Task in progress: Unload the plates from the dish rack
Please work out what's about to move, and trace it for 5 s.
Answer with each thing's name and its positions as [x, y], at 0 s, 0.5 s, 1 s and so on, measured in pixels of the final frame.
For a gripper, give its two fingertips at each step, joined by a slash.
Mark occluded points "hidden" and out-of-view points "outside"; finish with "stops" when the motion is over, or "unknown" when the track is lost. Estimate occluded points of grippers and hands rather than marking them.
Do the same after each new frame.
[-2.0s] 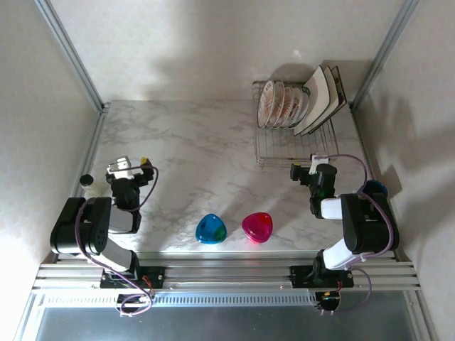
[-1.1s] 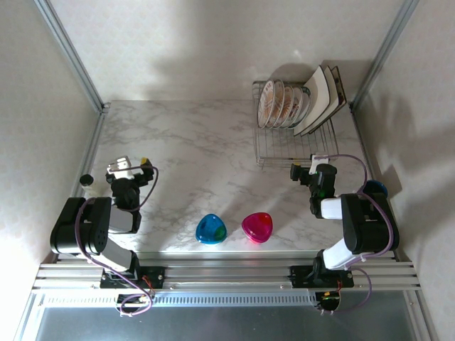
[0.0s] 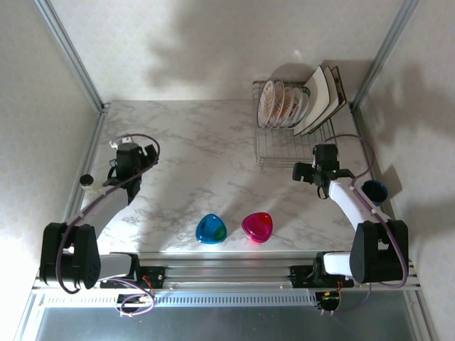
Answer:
white plate with orange sunburst: [267, 104] [267, 104] [267, 104] [267, 104] [267, 104] [267, 104] [267, 104] [267, 104] [269, 93] [264, 76] [245, 99]
robot's left gripper: [123, 158]/[147, 149] [129, 159]/[154, 150] [137, 160]/[162, 155] [139, 156]/[164, 153] stops
robot's right gripper: [299, 172]/[324, 176] [302, 163]/[329, 167] [276, 102]/[302, 100] [262, 99]/[281, 96] [263, 96]/[277, 95] [265, 96]/[275, 95] [271, 95]/[273, 95] [274, 95]/[276, 95] [278, 83]/[281, 83] [277, 69]/[279, 69] [262, 95]/[263, 96]

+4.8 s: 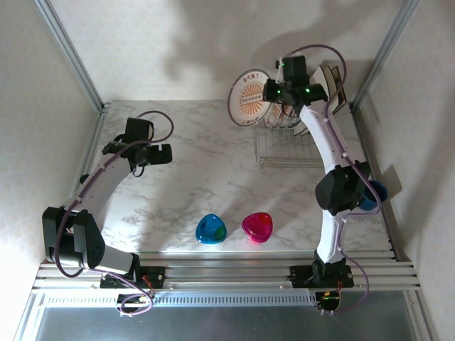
white plate with orange sunburst: [250, 98] [238, 99] [226, 102] [216, 107] [210, 113] [205, 115] [181, 116] [161, 118] [146, 121] [132, 125] [131, 126]
robot's left gripper: [140, 156]/[166, 154] [142, 155]/[168, 154] [177, 122]/[190, 117] [188, 122]/[194, 115] [192, 122]/[192, 121] [191, 122]/[192, 121] [178, 127]/[178, 127] [140, 133]/[140, 131] [127, 142]/[127, 140] [126, 141]/[126, 140] [129, 150]/[129, 149]
robot's right gripper: [267, 91]/[268, 91] [251, 104]/[252, 105] [248, 101]/[249, 102] [233, 106]/[233, 107] [227, 110]/[228, 111] [221, 104]/[231, 114] [226, 110]/[243, 118] [268, 109]/[294, 109] [289, 136]/[316, 133] [294, 143]/[322, 140] [295, 151]/[322, 147]

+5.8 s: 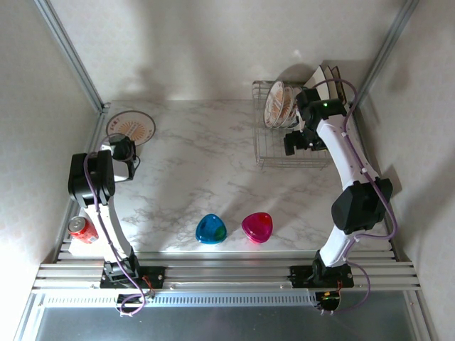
white plate with orange sunburst: [274, 104] [274, 104] [274, 104] [274, 104] [274, 104] [274, 104] [274, 104] [274, 104] [274, 104] [277, 100] [274, 86]
robot's left gripper: [128, 144]/[128, 143] [127, 145]/[127, 132] [123, 150]/[126, 129] [118, 149]/[130, 129] [129, 115]/[155, 110] [144, 127]/[170, 129] [145, 127]/[171, 129] [146, 127]/[171, 129] [146, 127]/[172, 129] [146, 128]/[172, 130] [144, 132]/[170, 132]
robot's right gripper: [293, 152]/[320, 149] [294, 151]/[322, 147] [291, 152]/[318, 149] [287, 144]/[314, 141] [275, 110]/[301, 107] [268, 105]/[291, 102] [269, 103]/[286, 101] [274, 100]/[285, 100] [281, 98]/[283, 98] [283, 95]/[285, 95] [285, 80]/[288, 79]

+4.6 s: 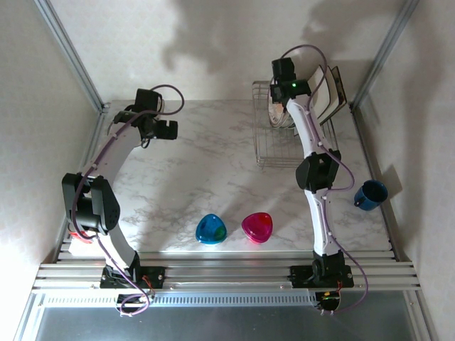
white plate with orange sunburst: [277, 99] [274, 82] [264, 99] [238, 118] [232, 114] [229, 114] [219, 112] [214, 109] [213, 111] [205, 112] [176, 112]
robot's left gripper: [146, 129]/[172, 131] [144, 131]/[169, 132] [144, 131]/[170, 132] [145, 130]/[171, 131] [158, 129]/[181, 128] [186, 117]/[196, 113] [196, 118]/[202, 114] [199, 118]/[200, 117] [199, 120]/[200, 120] [196, 121]/[196, 120] [168, 120]/[169, 119]
robot's right gripper: [285, 94]/[287, 93] [285, 78]/[287, 78] [275, 96]/[278, 96] [254, 118]/[256, 119] [249, 114]/[250, 115] [248, 114]/[249, 114] [235, 113]/[236, 114] [230, 109]/[231, 110] [225, 106]/[234, 113] [236, 107]/[249, 116] [284, 118]/[310, 119]

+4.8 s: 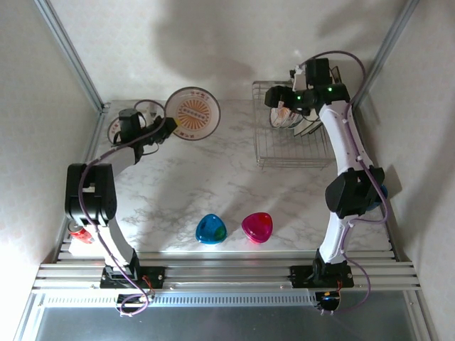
white plate with orange sunburst: [192, 114] [151, 109] [133, 119] [124, 128] [124, 127] [126, 127] [129, 128] [129, 130] stops
robot's left gripper: [179, 124]/[180, 123] [143, 124]/[144, 123] [122, 143]/[122, 141] [122, 144]/[122, 143] [123, 143]/[123, 142] [124, 139]/[125, 137] [126, 141]/[127, 140] [127, 141]/[127, 139] [126, 141]/[127, 137] [125, 142]/[127, 130] [124, 145]/[129, 128]
robot's right gripper: [268, 102]/[290, 107] [301, 133]/[328, 131] [301, 137]/[328, 135] [299, 136]/[326, 134] [296, 137]/[323, 134] stops

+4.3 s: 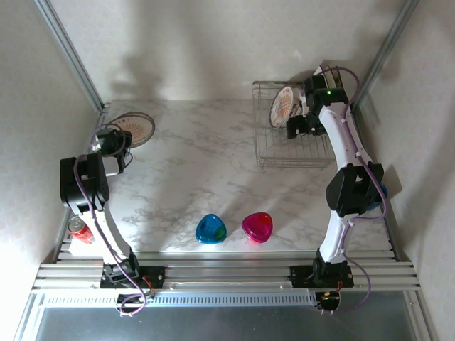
robot's left gripper: [126, 142]/[127, 134] [124, 143]/[128, 127] [122, 144]/[128, 126] [123, 150]/[130, 132] [121, 153]/[131, 134] [118, 112]/[143, 104] [133, 122]/[159, 122] [136, 123]/[162, 124] [137, 125]/[162, 125] stops
robot's right gripper: [294, 136]/[320, 133] [294, 138]/[320, 135] [293, 139]/[318, 136] [294, 137]/[320, 135] [294, 138]/[320, 135] [291, 115]/[317, 113] [279, 105]/[303, 102] [275, 106]/[295, 105] [280, 102]/[289, 102] [284, 101]/[287, 101] [286, 100]/[288, 100]

